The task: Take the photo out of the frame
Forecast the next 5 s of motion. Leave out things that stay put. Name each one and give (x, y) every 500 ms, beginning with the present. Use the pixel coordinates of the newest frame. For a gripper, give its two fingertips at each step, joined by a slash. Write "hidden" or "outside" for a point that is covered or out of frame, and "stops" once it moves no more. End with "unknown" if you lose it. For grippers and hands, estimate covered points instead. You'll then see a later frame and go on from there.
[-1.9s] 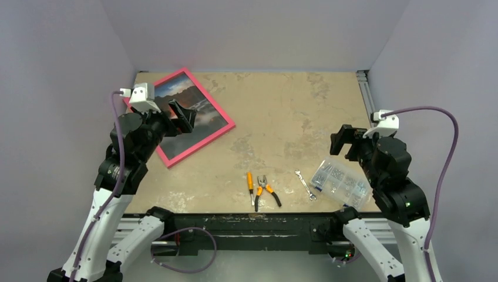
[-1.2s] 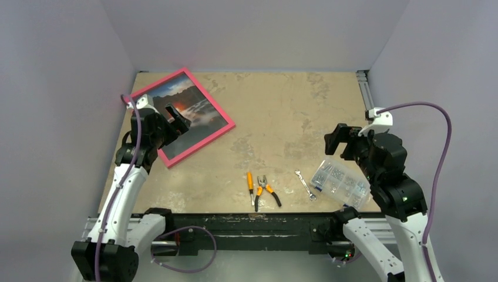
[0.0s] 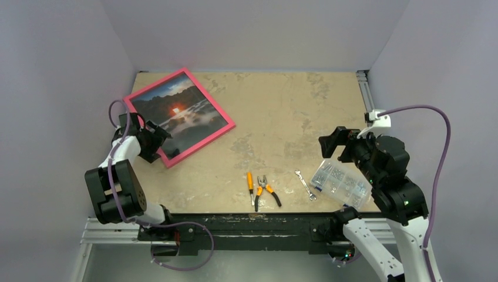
robot's left gripper: (160, 155)/(171, 138) (161, 154)/(170, 143) (156, 162)/(166, 151) (162, 161)/(167, 157) (166, 161)/(168, 159) (158, 161)/(161, 159) (154, 160)/(157, 157) (153, 160)/(156, 157) (152, 160)/(155, 158) (144, 150)/(160, 137) (135, 126)/(157, 113)
robot's right gripper: (320, 137)/(346, 137) (317, 136)/(342, 136) (311, 135)/(335, 136) (307, 132)/(330, 132) (295, 143)/(317, 139) (243, 167)/(260, 149) (204, 172)/(210, 149) (193, 164)/(192, 146) (188, 149)/(187, 145) (196, 149)/(197, 145) (204, 139)/(207, 135)

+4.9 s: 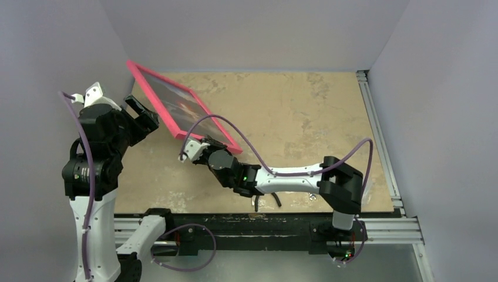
pink picture frame: (183, 110) (204, 102) (210, 112) (201, 117) (192, 122) (193, 127) stops
orange-handled screwdriver: (251, 186) (251, 186) (251, 186) (251, 186) (251, 186) (251, 186) (251, 186) (251, 186) (251, 186) (251, 186) (250, 170)
robot's left gripper: (136, 127)/(156, 113) (148, 137)/(170, 129) (163, 150)/(184, 146) (167, 151)/(189, 150) (166, 152)/(188, 151) (168, 150)/(190, 149) (188, 154)/(208, 155) (208, 152)/(225, 152) (206, 150)/(224, 150) (201, 148)/(219, 146) (204, 153)/(220, 149)
robot's right gripper: (202, 139)/(205, 135) (216, 134)/(221, 133) (218, 148)/(221, 149) (209, 150)/(212, 152) (204, 157)/(211, 162) (201, 167)/(222, 171) (245, 180)/(268, 175) (239, 184)/(253, 181) (243, 185)/(251, 183) (246, 187)/(252, 186) (245, 180)/(247, 180)

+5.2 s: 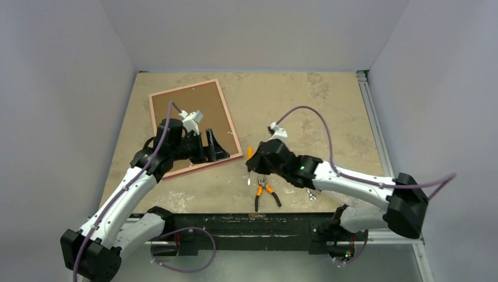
orange-handled screwdriver: (250, 162) (255, 154) (253, 153) (254, 163) (252, 177) (251, 181) (251, 181) hidden hidden hidden hidden
robot's left gripper: (215, 157)/(229, 155) (243, 174)/(252, 180) (248, 174)/(254, 179) (249, 182)/(249, 182) (242, 200)/(242, 201) (242, 202)/(242, 203) (242, 202)/(242, 202) (188, 156)/(209, 155) (180, 158)/(203, 155) (175, 158)/(200, 155) (176, 158)/(200, 155)
robot's right gripper: (249, 163)/(251, 163) (253, 157)/(254, 157) (251, 157)/(251, 157) (251, 165)/(262, 162) (251, 183)/(252, 176) (250, 185)/(250, 179) (247, 185)/(246, 184) (247, 159)/(250, 158) (224, 134)/(227, 133) (230, 123)/(233, 123) (227, 126)/(230, 125)

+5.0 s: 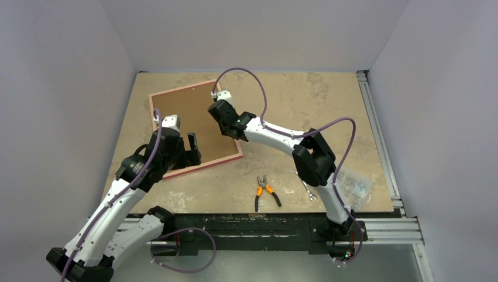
orange-handled screwdriver: hidden hidden hidden hidden hidden hidden hidden (233, 135) (234, 136) (237, 140) (246, 159)
robot's left gripper: (176, 158)/(200, 155) (179, 158)/(202, 154) (194, 167)/(208, 154) (198, 170)/(208, 155) (200, 173)/(208, 160) (200, 174)/(208, 161) (200, 174)/(208, 161) (200, 173)/(208, 161) (201, 173)/(209, 160) (201, 173)/(211, 158) (220, 163)/(230, 157)
robot's right gripper: (227, 126)/(230, 125) (229, 126)/(232, 125) (229, 127)/(232, 126) (229, 128)/(232, 127) (230, 132)/(233, 131) (229, 131)/(232, 130) (232, 136)/(235, 134) (236, 141)/(239, 140) (235, 145)/(238, 144) (238, 145)/(240, 144) (244, 169)/(247, 168)

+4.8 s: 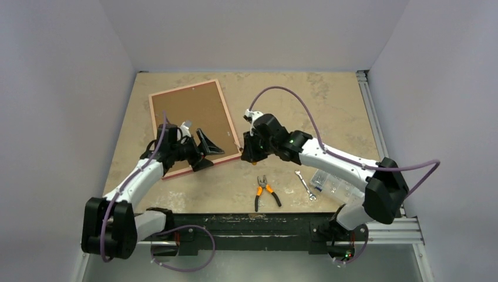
orange-handled screwdriver: (247, 155) (244, 167) (227, 175) (227, 172) (227, 169) (227, 168) (227, 167) (243, 165) (264, 162) stops
robot's left gripper: (214, 163)/(223, 152) (224, 173)/(233, 164) (231, 167)/(231, 167) (232, 165)/(232, 164) (232, 164)/(232, 163) (233, 162)/(233, 161) (233, 162)/(233, 161) (208, 164)/(218, 148) (212, 162)/(222, 158) (228, 148)/(230, 147) (229, 156)/(230, 156)
robot's right gripper: (243, 158)/(246, 157) (242, 172)/(244, 171) (223, 180)/(226, 178) (222, 177)/(235, 171) (222, 170)/(228, 167) (220, 172)/(225, 169) (222, 168)/(224, 167) (242, 161)/(245, 161) (264, 158)/(267, 158) (261, 160)/(264, 160) (260, 161)/(263, 160)

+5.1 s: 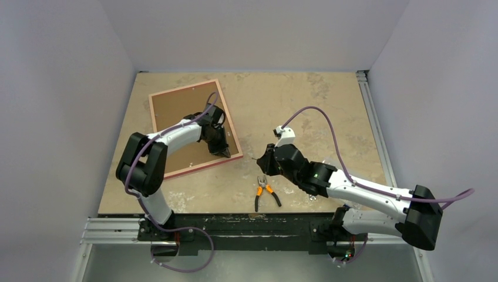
pink picture frame: (193, 127) (193, 127) (194, 135) (195, 145) stops
orange-handled screwdriver: (265, 163) (265, 163) (263, 163) hidden hidden hidden hidden hidden hidden hidden (285, 157)
robot's left gripper: (229, 156)/(230, 156) (227, 150)/(232, 148) (226, 163)/(232, 160) (219, 186)/(226, 183) (206, 179)/(215, 174) (205, 190)/(211, 187) (205, 192)/(212, 188) (205, 192)/(211, 189) (205, 192)/(211, 189) (204, 192)/(213, 187) (222, 175)/(229, 174)
robot's right gripper: (259, 161)/(262, 160) (259, 161)/(262, 161) (257, 162)/(260, 162) (242, 150)/(245, 150) (231, 133)/(234, 132) (233, 125)/(236, 124) (231, 122)/(233, 121) (232, 123)/(235, 122) (230, 124)/(233, 123) (232, 131)/(235, 131) (270, 149)/(273, 148)

